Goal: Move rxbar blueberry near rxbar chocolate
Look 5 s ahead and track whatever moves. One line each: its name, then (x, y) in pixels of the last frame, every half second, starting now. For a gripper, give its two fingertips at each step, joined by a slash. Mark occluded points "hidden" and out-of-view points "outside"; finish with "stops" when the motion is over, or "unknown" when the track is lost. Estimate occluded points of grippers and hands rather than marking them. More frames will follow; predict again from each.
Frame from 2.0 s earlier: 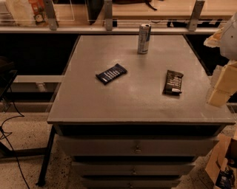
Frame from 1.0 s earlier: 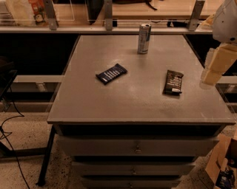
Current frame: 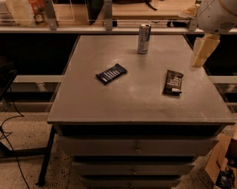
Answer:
robot gripper: (179, 15)/(193, 69) (175, 16)/(191, 69) (162, 18)/(186, 68) (147, 25)/(176, 68) (138, 30)/(169, 69) (131, 33)/(164, 72) (127, 37)/(160, 75) (130, 38)/(163, 77) (127, 39)/(161, 78) (120, 42)/(154, 79) (115, 44)/(150, 79)

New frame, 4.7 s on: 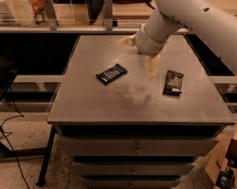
robot gripper: (117, 43)/(152, 79) (115, 44)/(148, 80) (112, 45)/(145, 80) (110, 45)/(143, 80) (107, 46)/(140, 81) (104, 46)/(137, 80) (103, 48)/(137, 80) (103, 50)/(136, 81) (103, 53)/(136, 82) (104, 57)/(133, 83) (106, 62)/(131, 84)

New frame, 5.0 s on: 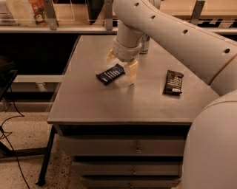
robot gripper: (106, 62)/(131, 84) (105, 59)/(133, 82) (103, 55)/(134, 80) (103, 56)/(135, 80) (103, 57)/(134, 81) (103, 58)/(134, 82) (104, 62)/(133, 83) (106, 65)/(131, 83) (110, 69)/(128, 82) (110, 66)/(120, 77) (111, 67)/(121, 77)

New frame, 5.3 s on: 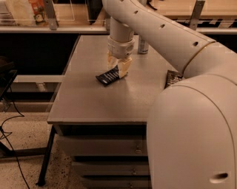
dark blue blueberry RXBAR: (111, 76) (114, 76) (115, 76) (115, 76) (115, 76) (115, 76) (115, 76) (115, 76) (113, 75) (114, 73) (119, 68)
robot gripper: (111, 67)/(121, 77) (116, 65)/(127, 76) (119, 63)/(131, 74) (119, 64)/(132, 75) (118, 64)/(131, 77) (117, 64)/(131, 78) (114, 65)/(130, 79) (116, 67)/(128, 78) (116, 67)/(124, 76) (118, 65)/(127, 73) (124, 61)/(132, 69)

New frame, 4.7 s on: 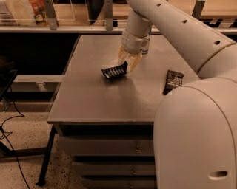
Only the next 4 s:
dark blue blueberry RXBAR: (116, 71) (121, 66) (127, 62) (134, 61) (140, 61) (145, 60) (148, 60) (152, 63) (158, 71)
robot gripper: (120, 64)/(129, 72) (126, 59)/(134, 67) (133, 55)/(140, 64) (139, 54)/(146, 63) (145, 53)/(153, 63) (150, 52)/(158, 62) (154, 52)/(162, 63) (155, 51)/(167, 66) (153, 45)/(178, 73)

